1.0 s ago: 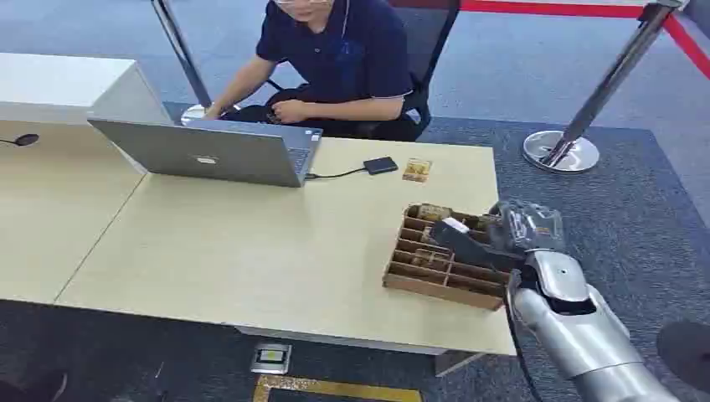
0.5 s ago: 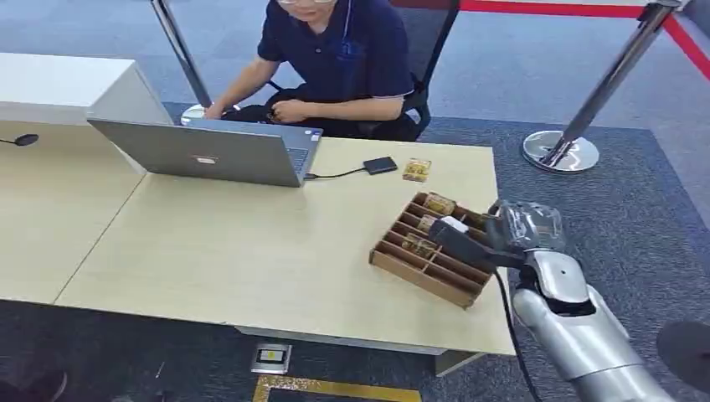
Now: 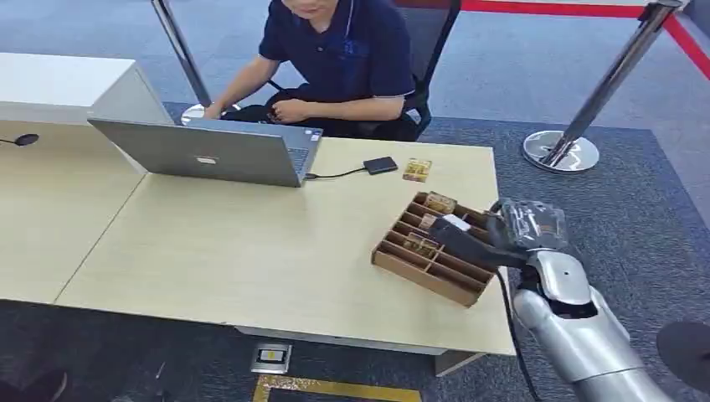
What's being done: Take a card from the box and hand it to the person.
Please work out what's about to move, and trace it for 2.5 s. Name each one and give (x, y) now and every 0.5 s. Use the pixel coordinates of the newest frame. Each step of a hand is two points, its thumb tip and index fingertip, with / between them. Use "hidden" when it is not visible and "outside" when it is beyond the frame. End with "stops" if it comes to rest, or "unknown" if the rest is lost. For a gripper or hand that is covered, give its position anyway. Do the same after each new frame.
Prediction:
brown cardboard divider box: (443, 247) (443, 247) (448, 254) (451, 259) stops
small gold card: (493, 218) (489, 188) (432, 149) hidden hidden hidden
robot hand: (490, 221)/(494, 209) (486, 192)/(490, 179) (428, 154)/(433, 141) (382, 153)/(387, 142) (373, 162)/(378, 152) (382, 175)/(392, 118)
human hand on the right: (274, 105)/(274, 114) (350, 169)/(354, 181) (378, 202)/(385, 215) (371, 179)/(378, 194) (357, 173)/(369, 187) outside

